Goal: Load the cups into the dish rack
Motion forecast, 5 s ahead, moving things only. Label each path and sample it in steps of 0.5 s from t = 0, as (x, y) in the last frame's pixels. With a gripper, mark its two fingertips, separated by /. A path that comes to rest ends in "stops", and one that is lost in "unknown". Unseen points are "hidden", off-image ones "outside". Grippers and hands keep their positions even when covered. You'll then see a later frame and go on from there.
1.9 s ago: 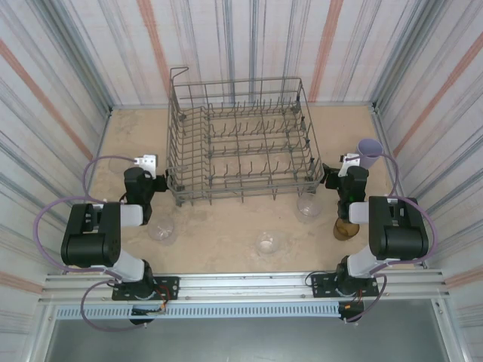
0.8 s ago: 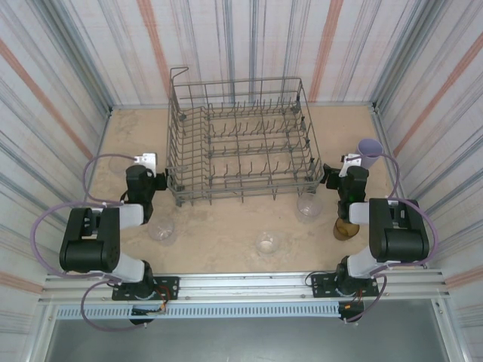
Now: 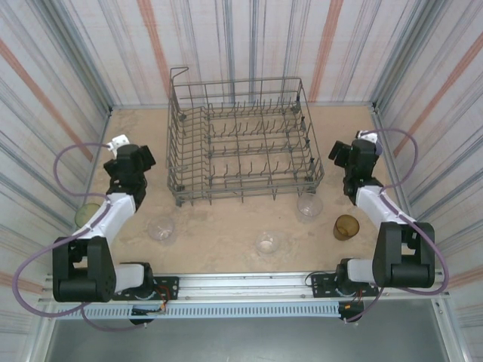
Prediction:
amber cup: (346, 228) (346, 228) (346, 228) (346, 228) (346, 228) (346, 228) (346, 228) (346, 226) (349, 215) (351, 205) (355, 189)
robot's left gripper: (115, 161)/(141, 149) (102, 155)/(127, 138) (131, 131)/(157, 120) (147, 132)/(174, 128) (147, 133)/(174, 130) (146, 133)/(173, 130) (146, 133)/(172, 130) (146, 135)/(173, 131) stops
robot's right gripper: (338, 143)/(364, 152) (346, 142)/(370, 157) (340, 162)/(365, 177) (334, 179)/(358, 195) (332, 196)/(352, 208) (335, 209)/(349, 218) (335, 214)/(343, 219) (335, 213)/(341, 216) (338, 213)/(338, 213) (343, 197)/(343, 197) (348, 181)/(349, 181)

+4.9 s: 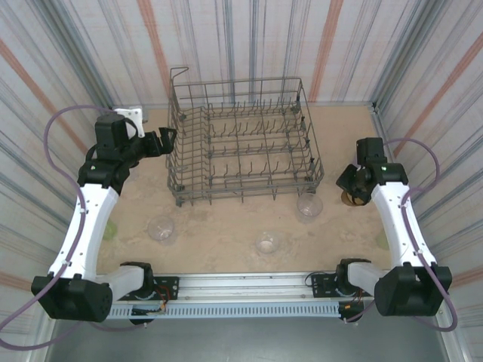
amber cup: (354, 194) (357, 170) (352, 147) (319, 135) (286, 122) (266, 118) (248, 117) (234, 119) (230, 120) stops
robot's left gripper: (149, 136)/(175, 133) (150, 137)/(176, 133) (161, 133)/(188, 130) (173, 126)/(199, 121) (184, 123)/(208, 115) (194, 125)/(214, 111) (204, 125)/(221, 107) (209, 122)/(223, 102) (214, 127)/(227, 106) (221, 121)/(227, 107) (220, 121)/(226, 107)
robot's right gripper: (347, 187)/(348, 187) (351, 162)/(351, 162) (347, 139)/(347, 140) (317, 125)/(318, 125) (287, 113)/(287, 114) (268, 112)/(269, 112) (255, 116)/(255, 116) (243, 118)/(243, 118) (238, 117)/(238, 117) stops

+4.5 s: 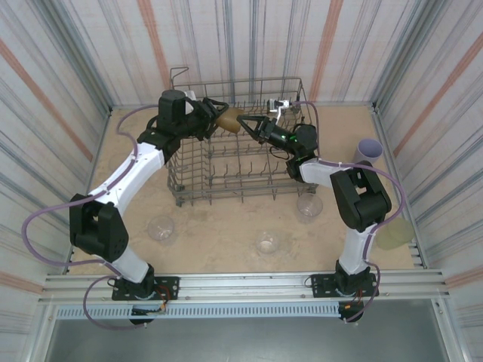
amber cup: (230, 120) (230, 118) (231, 116) (231, 111) (227, 106) (227, 109) (228, 112) (230, 116) (231, 120) stops
robot's left gripper: (221, 121)/(228, 107) (220, 121)/(226, 107) (221, 123)/(228, 111) (218, 109)/(227, 97) (211, 99)/(224, 90) (212, 101)/(228, 96) (218, 101)/(234, 100) (222, 104)/(239, 105) (223, 110)/(239, 112) (219, 111)/(235, 113) (220, 115)/(236, 116)
robot's right gripper: (238, 118)/(238, 118) (237, 117)/(237, 118) (238, 118)/(240, 123) (246, 124)/(252, 131) (259, 127)/(271, 137) (274, 137)/(291, 145) (275, 150)/(294, 155) (279, 156)/(300, 158) (281, 157)/(303, 158) stops

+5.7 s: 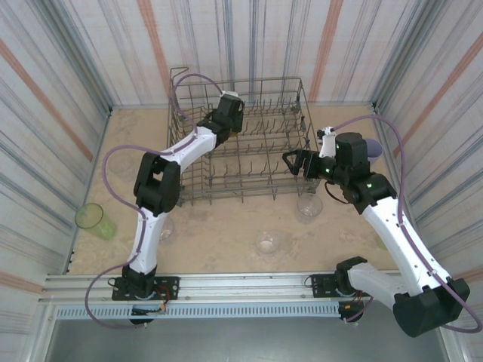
robot's left gripper: (221, 115)/(236, 117) (222, 121)/(237, 124) (219, 121)/(237, 124) (210, 113)/(235, 115) (203, 104)/(231, 105) (194, 118)/(222, 120) (191, 135)/(219, 136) (189, 142)/(217, 142) (185, 138)/(213, 138) (182, 145)/(211, 145) (181, 147)/(210, 147)
robot's right gripper: (284, 156)/(307, 158) (287, 156)/(309, 158) (288, 157)/(311, 158) (290, 157)/(312, 158) (290, 164)/(312, 166) (289, 169)/(312, 172) (289, 175)/(313, 180) (297, 184)/(321, 190) (319, 162)/(345, 172) (344, 147)/(370, 159) (350, 136)/(370, 144)

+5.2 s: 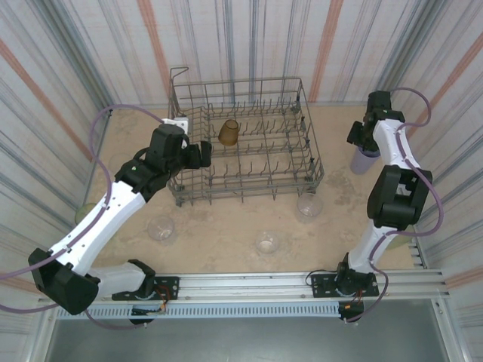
tall lavender cup: (367, 156) (366, 158) (365, 153) (351, 134) (334, 119) (307, 119) (290, 126) (275, 124) (266, 120) (257, 117) (248, 117)
robot's left gripper: (181, 148)/(210, 147) (181, 148)/(210, 147) (181, 148)/(209, 147) (180, 148)/(208, 147) (177, 151)/(206, 150) (181, 150)/(210, 148) (184, 147)/(211, 142) (193, 139)/(216, 130) (202, 130)/(220, 115) (214, 126)/(226, 107) (224, 123)/(232, 102)
robot's right gripper: (352, 140)/(364, 145) (357, 147)/(358, 147) (357, 143)/(357, 143) (355, 119)/(355, 119) (332, 107)/(332, 107) (307, 110)/(307, 111) (291, 119)/(292, 119) (281, 117)/(281, 117) (275, 111)/(275, 111) (269, 112)/(269, 112) (262, 111)/(262, 112)

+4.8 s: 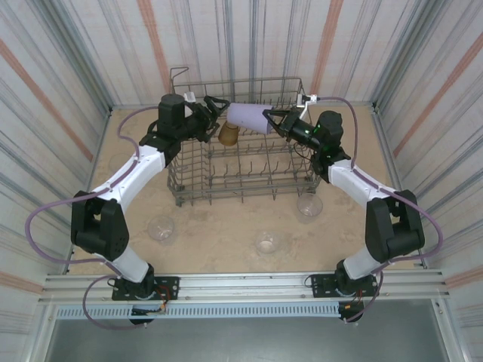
tall lavender cup: (250, 117) (245, 116) (243, 118) (245, 116) (248, 110) (252, 104) (256, 102) (257, 106) (253, 109) stops
robot's left gripper: (219, 124)/(228, 104) (226, 124)/(233, 103) (229, 121)/(233, 105) (229, 119)/(233, 105) (229, 111)/(234, 97) (227, 93)/(236, 81) (235, 90)/(250, 83) (239, 88)/(256, 86) (238, 93)/(256, 94) (241, 97)/(258, 98) (242, 96)/(259, 98)
robot's right gripper: (264, 112)/(264, 112) (260, 112)/(260, 112) (258, 114)/(258, 115) (258, 116)/(258, 118) (263, 117)/(268, 125) (279, 127)/(292, 137) (294, 137)/(308, 147) (300, 142)/(316, 153) (305, 145)/(321, 155) stops

